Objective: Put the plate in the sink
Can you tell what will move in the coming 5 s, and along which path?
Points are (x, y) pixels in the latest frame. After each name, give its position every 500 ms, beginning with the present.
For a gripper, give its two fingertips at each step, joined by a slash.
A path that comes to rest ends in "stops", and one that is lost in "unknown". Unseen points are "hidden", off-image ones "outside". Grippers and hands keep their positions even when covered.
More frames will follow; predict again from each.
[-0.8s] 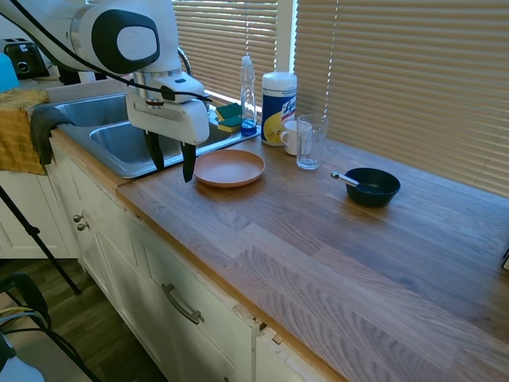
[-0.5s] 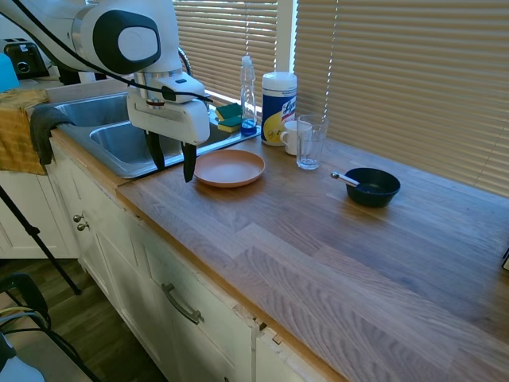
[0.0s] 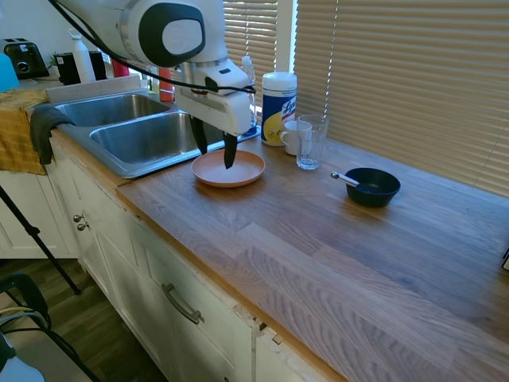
orange plate: (228, 168) (228, 168) (228, 168) (228, 168) (228, 168) (230, 165) (228, 163) (206, 138) (168, 126) (155, 126) (156, 154)
gripper: (230, 165)/(207, 152) (257, 177)/(237, 159) (263, 186)/(244, 168) (263, 185)/(247, 169) (261, 182)/(252, 174) (255, 177)/(254, 176) (253, 175)/(253, 174) (236, 145)/(236, 145) (194, 123)/(194, 123) (178, 122)/(178, 122) (177, 143)/(177, 143)

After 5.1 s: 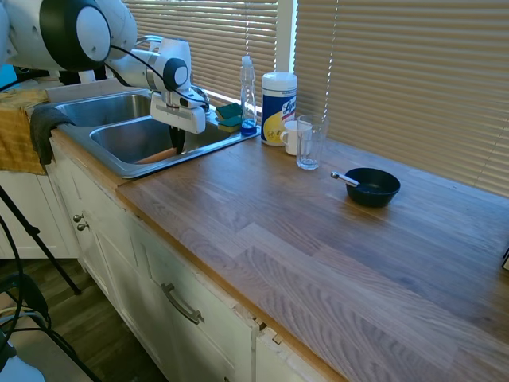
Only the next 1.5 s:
gripper: (178, 147)/(178, 147) (181, 168)/(181, 168) (184, 166)/(182, 165) (189, 145)/(180, 142)

